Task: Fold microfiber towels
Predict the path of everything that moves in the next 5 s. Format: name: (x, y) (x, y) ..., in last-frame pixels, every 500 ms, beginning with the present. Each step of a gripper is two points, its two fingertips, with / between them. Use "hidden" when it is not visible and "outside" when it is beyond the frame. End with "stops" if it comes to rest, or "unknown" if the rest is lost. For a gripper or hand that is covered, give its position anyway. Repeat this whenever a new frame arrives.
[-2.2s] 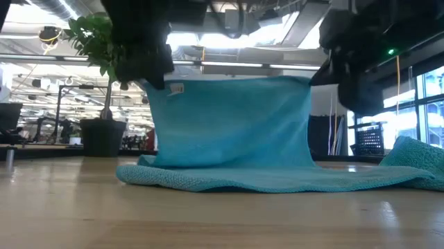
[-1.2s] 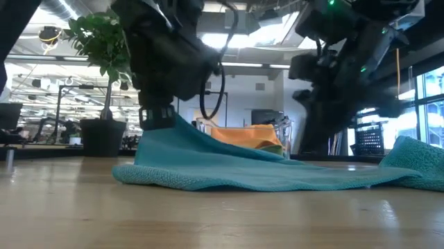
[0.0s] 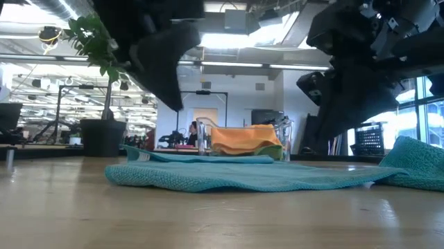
light blue microfiber towel with tag: (230, 172) (240, 175) (203, 184) (148, 194) (160, 197) (161, 196) (164, 194) stops
robot's left gripper: (177, 107)/(180, 110) (190, 150)/(193, 153) (95, 172)/(95, 176) (18, 203)/(18, 204) (20, 205)/(20, 205) (35, 203)/(35, 203) (15, 206)/(15, 206) (14, 208)/(14, 208) (23, 203)/(23, 203) (129, 142)/(129, 142) outside
robot's right gripper: (323, 139)/(317, 139) (333, 190)/(328, 189) (351, 187)/(342, 186) (320, 174)/(313, 172) (253, 163)/(249, 157) (230, 153)/(223, 142) (233, 161)/(231, 145) (239, 143)/(244, 131) (236, 142)/(234, 132) outside/(386, 125) (438, 140)/(336, 123)

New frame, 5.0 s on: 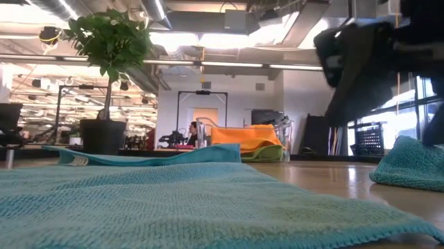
light blue microfiber towel with tag: (166, 195) (166, 195) (167, 195) (168, 196) (166, 195) (163, 193) (165, 195) (169, 197) (177, 199) stops
robot's right gripper: (438, 140)/(336, 123) (440, 234)/(336, 192) outside/(337, 218) outside/(347, 239) outside outside outside outside (436, 226)/(431, 224) (440, 227)/(431, 224) outside/(434, 224)

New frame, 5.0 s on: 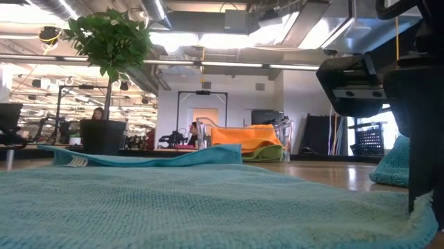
light blue microfiber towel with tag: (177, 199) (178, 200) (177, 194) (165, 130) (157, 106) (174, 101) (171, 89) (157, 77) (173, 74) (166, 73) (162, 76)
robot's right gripper: outside/(434, 224) outside/(435, 223) (407, 186)/(401, 183) outside (304, 14)/(303, 14) (309, 23)/(308, 23) outside outside outside outside outside

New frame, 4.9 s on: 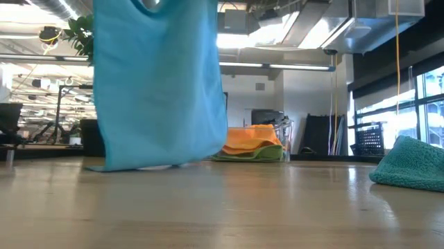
light blue microfiber towel with tag: (158, 76) (175, 76) (186, 80) (254, 147) (295, 188) (295, 188) (295, 188) (295, 188) (293, 188) (265, 182) (217, 170)
robot's left gripper: outside outside outside outside outside outside outside outside (397, 180)/(402, 197) (246, 217)/(233, 231) (80, 228)/outside
robot's right gripper: outside outside (265, 12)/(265, 13) (427, 72)/(424, 73) outside outside outside outside outside outside (414, 70)/(410, 71)

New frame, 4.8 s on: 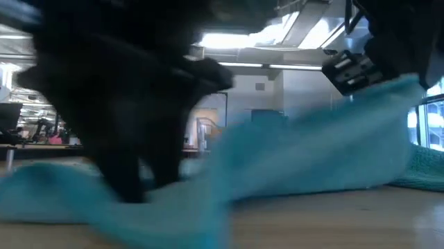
light blue microfiber towel with tag: (225, 174) (205, 165) (200, 182) (195, 187) (192, 183) (188, 179) (169, 150) (176, 153) (176, 162) (166, 164) (156, 161)
robot's left gripper: (148, 235)/outside (66, 194)/(6, 214) (49, 128)/outside (3, 233)/outside outside outside (35, 71)/(35, 71) (107, 85)/(107, 85) (110, 129)/(110, 129) (98, 141)/(98, 141) (104, 130)/(104, 130)
robot's right gripper: (431, 86)/(428, 87) outside outside outside outside outside outside/(429, 149) (287, 109)/(284, 105) (279, 132)/(276, 129) (271, 139)/(270, 136) (264, 140)/(263, 138)

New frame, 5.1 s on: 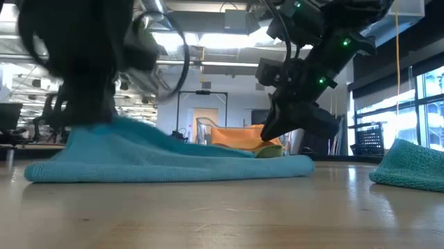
light blue microfiber towel with tag: (154, 160) (158, 158) (158, 158) (160, 159) (161, 160) (162, 160) (162, 161) (162, 162) (161, 154) (173, 118) (190, 89)
crumpled teal microfiber towel: (425, 167) (425, 167) (425, 167) (425, 167) (425, 167) (425, 167) (419, 169) stops
robot's left gripper: (105, 121)/(105, 121) (102, 123)/(102, 123) (108, 124)/(108, 124) (106, 96)/(105, 100) (109, 105)/(111, 116) (95, 110)/(84, 120) (84, 155)/(65, 177) (77, 165)/(60, 187) (63, 167)/(62, 170) (79, 57)/(79, 57) outside
robot's right gripper: (264, 140)/(263, 138) (261, 142)/(260, 140) (271, 148)/(269, 146) (295, 111)/(290, 109) (320, 131)/(314, 129) (300, 141)/(289, 132) (280, 175)/(259, 150) (274, 171)/(266, 160) (274, 170)/(273, 168) (282, 99)/(281, 96) (302, 14)/(301, 12)

